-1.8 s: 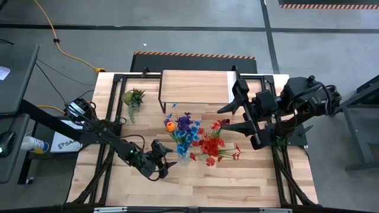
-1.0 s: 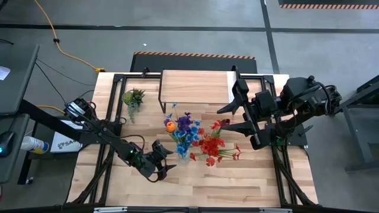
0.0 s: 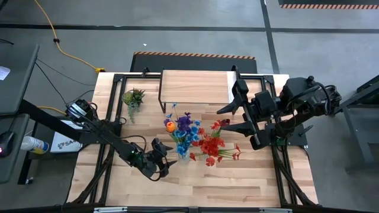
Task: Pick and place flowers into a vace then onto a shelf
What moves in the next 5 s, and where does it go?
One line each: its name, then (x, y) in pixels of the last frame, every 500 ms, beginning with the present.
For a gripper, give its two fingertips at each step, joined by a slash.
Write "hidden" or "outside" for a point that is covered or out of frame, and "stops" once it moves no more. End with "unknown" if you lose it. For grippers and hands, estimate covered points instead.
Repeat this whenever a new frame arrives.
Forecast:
glass vase with blue, purple and orange flowers: (182, 134) (182, 134) (182, 133) (182, 133) (182, 132) (182, 132) (180, 130) (179, 129) (178, 128) (175, 127) (168, 127)
robot's left gripper: (173, 148)/(177, 161) (176, 150)/(181, 162) (177, 150)/(182, 163) (178, 150)/(183, 162) (179, 149)/(184, 161) (182, 147)/(187, 160) (186, 144)/(190, 157) (186, 145)/(190, 156) (186, 144)/(190, 155) (184, 144)/(189, 155) (178, 142)/(183, 152)

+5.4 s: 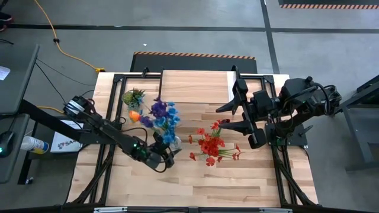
glass vase with blue, purple and orange flowers: (161, 123) (161, 120) (160, 116) (155, 102) (152, 82) (151, 64) (152, 53) (159, 50) (167, 49) (166, 49) (165, 52)
robot's left gripper: (176, 139)/(181, 150) (174, 136)/(180, 148) (173, 131)/(180, 143) (170, 120)/(178, 131) (169, 104)/(178, 115) (173, 89)/(182, 99) (172, 79)/(181, 87) (174, 73)/(183, 82) (179, 76)/(188, 83) (176, 77)/(185, 84) (176, 78)/(184, 85)
robot's right gripper: (218, 125)/(215, 112) (218, 126)/(215, 112) (219, 128)/(215, 114) (220, 130)/(216, 116) (221, 130)/(216, 117) (220, 130)/(216, 117) (218, 128)/(214, 115) (214, 119)/(214, 107) (215, 122)/(215, 110) stops

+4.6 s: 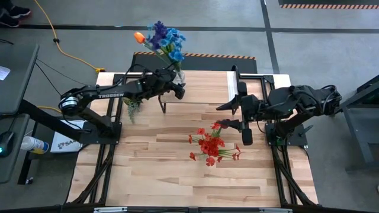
glass vase with blue, purple and orange flowers: (166, 49) (165, 53) (165, 54) stops
robot's left gripper: (176, 77)/(185, 84) (175, 79)/(184, 85) (174, 80)/(183, 87) (173, 81)/(183, 88) (173, 84)/(182, 91) (174, 84)/(183, 91) (172, 83)/(181, 91) (171, 84)/(180, 92) (170, 85)/(179, 93) (165, 85)/(174, 93) (164, 97)/(172, 108)

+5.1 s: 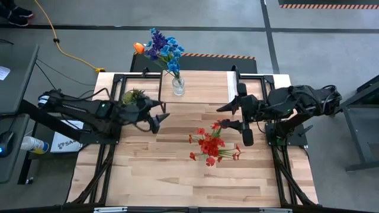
robot's left gripper: (163, 101)/(170, 112) (159, 115)/(165, 128) stops
robot's right gripper: (216, 123)/(215, 112) (239, 120)/(240, 110) (266, 116)/(267, 110) (265, 135)/(267, 129) (255, 146)/(257, 140) (240, 152)/(241, 147) (236, 145)/(237, 140) (233, 144)/(235, 138) (233, 144)/(235, 136) (232, 146)/(234, 137) (221, 157)/(223, 147)

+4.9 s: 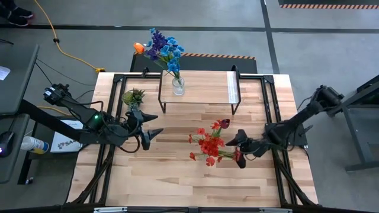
glass vase with red flowers: (212, 146) (212, 146) (210, 147) (208, 147) (206, 148) (206, 146) (202, 142) (197, 137) (192, 133) (213, 140) (220, 143)
robot's left gripper: (158, 116)/(164, 129) (157, 116)/(164, 129) (157, 116)/(164, 128) (157, 116)/(164, 128) (157, 116)/(163, 129) (157, 116)/(163, 129) (157, 116)/(163, 129) (157, 116)/(163, 129) (158, 131)/(164, 142) (184, 153)/(188, 159) (189, 149)/(192, 154)
robot's right gripper: (224, 155)/(225, 145) (215, 161)/(216, 151) (209, 158)/(210, 148) (203, 163)/(203, 152) (200, 162)/(200, 151) (199, 160)/(200, 149) (199, 158)/(200, 149) (199, 157)/(200, 148) (199, 157)/(201, 149) (202, 157)/(204, 150) (204, 159)/(207, 151)

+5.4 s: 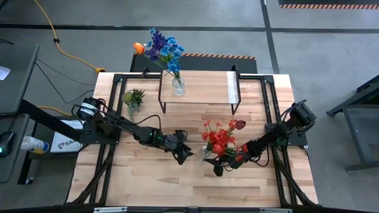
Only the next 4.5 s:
glass vase with red flowers: (219, 143) (216, 144) (212, 145) (208, 146) (206, 146) stops
robot's left gripper: (190, 149)/(193, 154) (190, 151)/(193, 156) (193, 151)/(195, 156) (194, 150)/(196, 155) (194, 149)/(196, 155) (192, 149)/(196, 157) (192, 149)/(195, 157) (191, 149)/(195, 158) (189, 150)/(193, 159) (185, 153)/(189, 161)

